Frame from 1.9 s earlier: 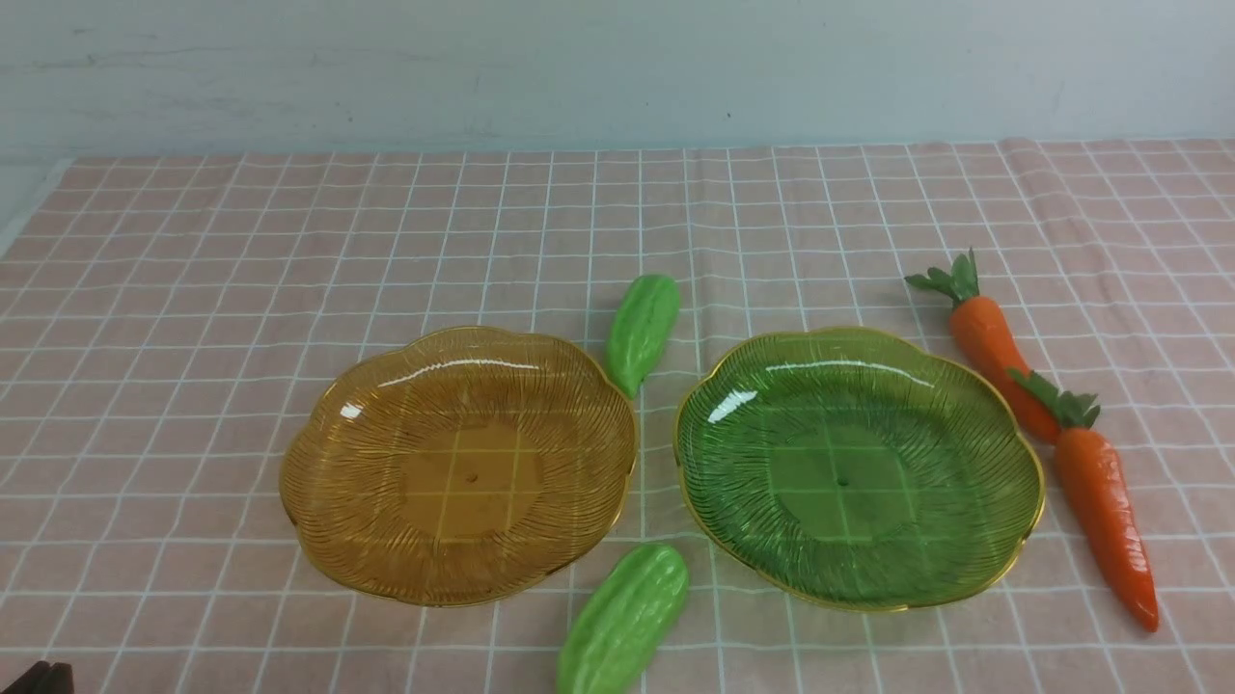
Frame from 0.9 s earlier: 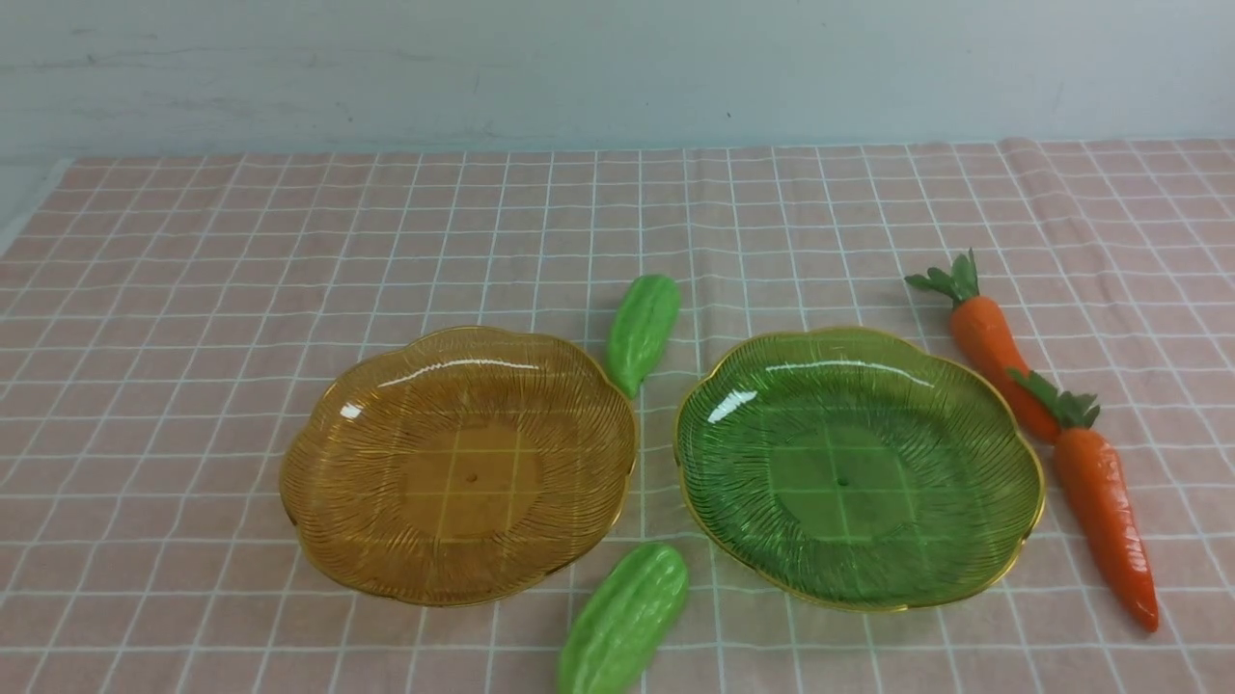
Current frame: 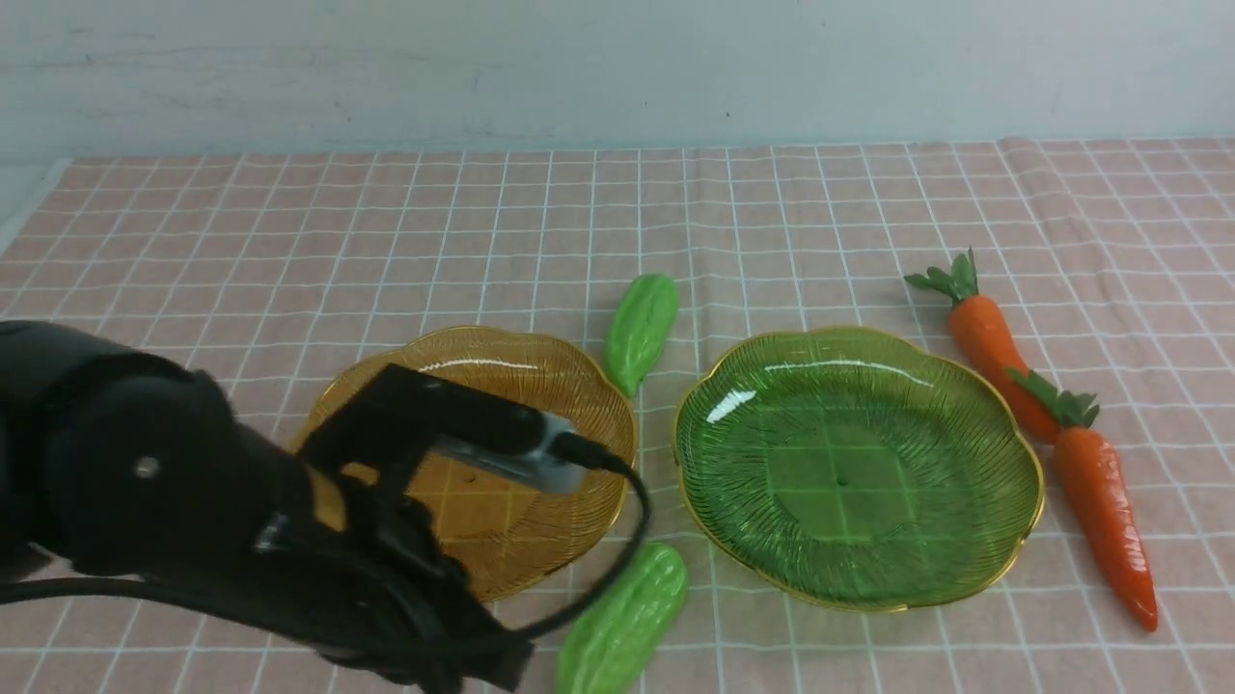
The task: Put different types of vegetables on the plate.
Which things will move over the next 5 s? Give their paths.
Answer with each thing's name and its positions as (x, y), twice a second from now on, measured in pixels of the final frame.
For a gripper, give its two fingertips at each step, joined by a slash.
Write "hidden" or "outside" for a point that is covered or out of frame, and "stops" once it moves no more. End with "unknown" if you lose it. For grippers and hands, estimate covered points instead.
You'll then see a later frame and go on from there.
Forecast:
green bitter gourd: (623, 619) (623, 619) (627, 618) (584, 515) (514, 454) (447, 465) (381, 475) stops
green bitter gourd: (641, 332) (641, 332) (641, 332) (641, 332) (641, 332) (641, 332) (641, 332) (641, 332) (641, 332) (639, 332) (624, 222)
orange carrot: (1098, 499) (1098, 499) (1098, 499) (1098, 499) (1112, 490) (1135, 474) (1158, 458) (1021, 444) (836, 480) stops
robot's left gripper: (449, 654)/(449, 654) (623, 622)/(677, 655) (605, 635)/(685, 686) (617, 645)/(666, 670) (368, 433)/(419, 442) (355, 457)/(439, 474) (460, 287)/(466, 288) (611, 272)/(651, 278) (608, 307)/(683, 323) (619, 321)/(681, 337) (646, 294)/(683, 302)
robot's right gripper: outside outside outside outside outside (1089, 518)/(1173, 526) (1150, 471)/(1192, 473) (897, 396)/(932, 400) (879, 407)/(959, 404) (999, 270)/(1089, 264) (961, 313)/(1040, 308)

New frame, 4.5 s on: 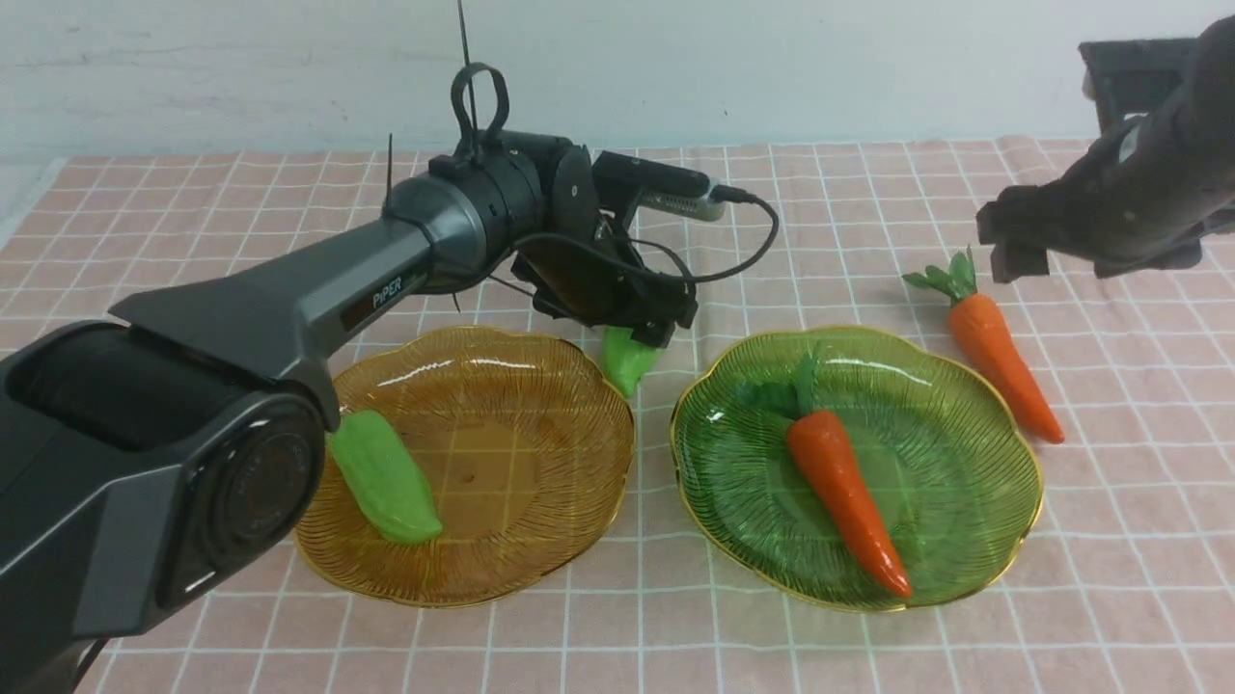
green bitter gourd: (639, 332) (624, 222) (580, 215) (518, 344) (496, 416) (491, 453) stops
orange carrot: (990, 347) (990, 347) (990, 349) (1015, 304) (1021, 253) (892, 408) (908, 453) (919, 457) stops
robot's left gripper: (619, 321)/(681, 337) (646, 294)/(683, 302) (586, 200)/(630, 209) (498, 375)/(544, 383) (476, 436)/(540, 452) (478, 386)/(516, 394) (392, 179)/(392, 179) (87, 235)/(87, 235) (85, 603)/(85, 603) (85, 616)/(85, 616) (22, 668)/(22, 668)
robot's right gripper: (999, 270)/(1089, 264) (961, 313)/(1040, 308) (962, 328)/(1035, 328) (966, 349)/(1008, 346) (958, 258)/(1006, 261) (905, 361)/(972, 361) (1059, 152)/(1074, 151) outside outside outside outside

